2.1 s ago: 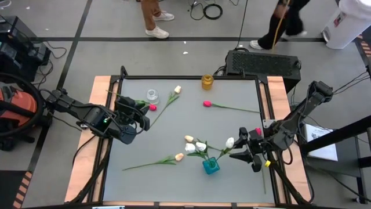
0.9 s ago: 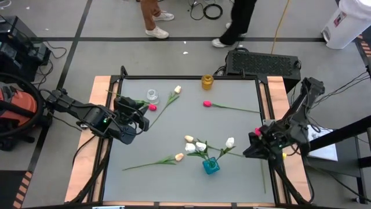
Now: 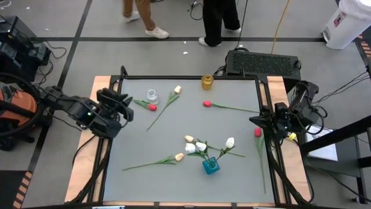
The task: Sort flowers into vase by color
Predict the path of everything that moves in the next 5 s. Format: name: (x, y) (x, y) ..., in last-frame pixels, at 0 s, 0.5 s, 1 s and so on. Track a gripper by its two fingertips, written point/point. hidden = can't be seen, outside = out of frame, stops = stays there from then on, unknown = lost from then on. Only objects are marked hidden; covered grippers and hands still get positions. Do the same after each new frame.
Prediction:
robot's left gripper: (128, 95)/(132, 98) (118, 89)/(122, 91) (124, 97)/(128, 99) (127, 100)/(130, 102) (127, 100)/(131, 102) stops
robot's right gripper: (250, 120)/(250, 120) (249, 115)/(249, 115) (246, 122)/(246, 122) (241, 143)/(241, 143) (249, 154)/(249, 154) (262, 146)/(262, 146) (263, 145)/(263, 145) (262, 146)/(262, 146) (263, 150)/(267, 149) (259, 151)/(266, 150) (257, 153)/(264, 152)

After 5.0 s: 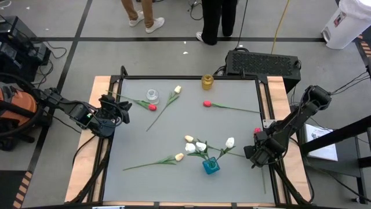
red tulip: (260, 154) (260, 155) (259, 155) (259, 154) (259, 153) (259, 152) (259, 144) (255, 134) (249, 121) (245, 103) (232, 83)
robot's right gripper: (257, 153)/(264, 152) (256, 153)/(263, 152) (258, 153)/(262, 152) (259, 153)/(260, 153) (258, 154)/(258, 154) (258, 153)/(258, 153) (259, 145)/(259, 145) (255, 134)/(255, 134) (249, 121)/(249, 121) (245, 102)/(245, 102) (231, 85)/(231, 85)

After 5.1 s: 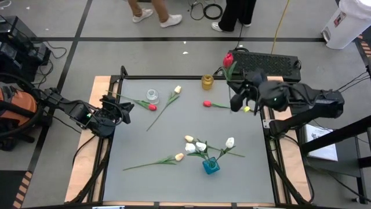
red tulip: (229, 79) (217, 69) (196, 78) (191, 79) (192, 75) (190, 78) (184, 84) stops
robot's left gripper: (132, 104)/(135, 105) (131, 103)/(135, 105) (136, 99)/(138, 102) (136, 90)/(138, 94) (148, 86)/(150, 90) (162, 83)/(163, 86) (177, 82)/(178, 86) (182, 85)/(183, 89) stops
robot's right gripper: (228, 82)/(228, 82) (216, 76)/(216, 76) (195, 84)/(195, 84) (191, 85)/(191, 85) (191, 82)/(191, 82) (191, 83)/(191, 83) (183, 89)/(183, 89) (183, 89)/(183, 89) (183, 91)/(183, 91) stops

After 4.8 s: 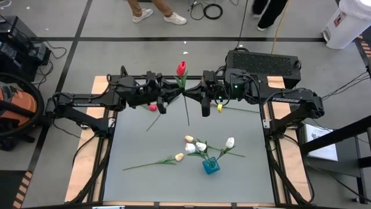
red tulip: (183, 86) (184, 86) (184, 86) (184, 87) (175, 80) (156, 65) (138, 63) (137, 62) (141, 61) (146, 61) (147, 61)
robot's left gripper: (184, 85)/(185, 89) (184, 86)/(185, 89) (185, 88)/(185, 89) (185, 88)/(185, 88) (183, 85)/(183, 85) (157, 67)/(158, 67) (135, 63)/(135, 63) (137, 62)/(137, 62) (141, 60)/(142, 61) (145, 58)/(146, 58) (148, 59)/(148, 59)
robot's right gripper: (183, 93)/(183, 93) (183, 93)/(183, 93) (183, 93)/(183, 93) (183, 93)/(184, 92) (188, 94)/(190, 89) (200, 94)/(202, 89) (215, 94)/(216, 89) (237, 86)/(239, 81) (236, 80)/(239, 75) (222, 83)/(225, 79) (220, 83)/(223, 79)

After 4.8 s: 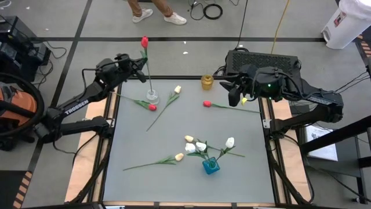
red tulip: (147, 61) (148, 62) (148, 63) (149, 65) (151, 67) (152, 70) (152, 73) (152, 75) stops
robot's left gripper: (147, 59)/(147, 59) (148, 61)/(148, 61) (149, 64)/(149, 64) (149, 64)/(149, 64) (153, 67)/(153, 67) (154, 69)/(154, 70) (153, 74)/(154, 75) (153, 76)/(153, 76) stops

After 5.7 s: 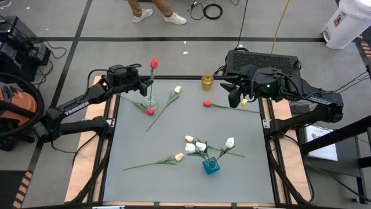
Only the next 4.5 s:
robot's left gripper: (150, 79)/(153, 82) (142, 83)/(145, 85) (130, 91)/(133, 95) (123, 101)/(124, 107) (126, 99)/(125, 105) (132, 99)/(132, 105) (133, 104)/(132, 110) (136, 104)/(135, 110) (139, 104)/(137, 109) (140, 104)/(138, 109)
robot's right gripper: (220, 84)/(224, 80) (221, 84)/(224, 80) (226, 84)/(229, 80) (232, 82)/(235, 77) stops

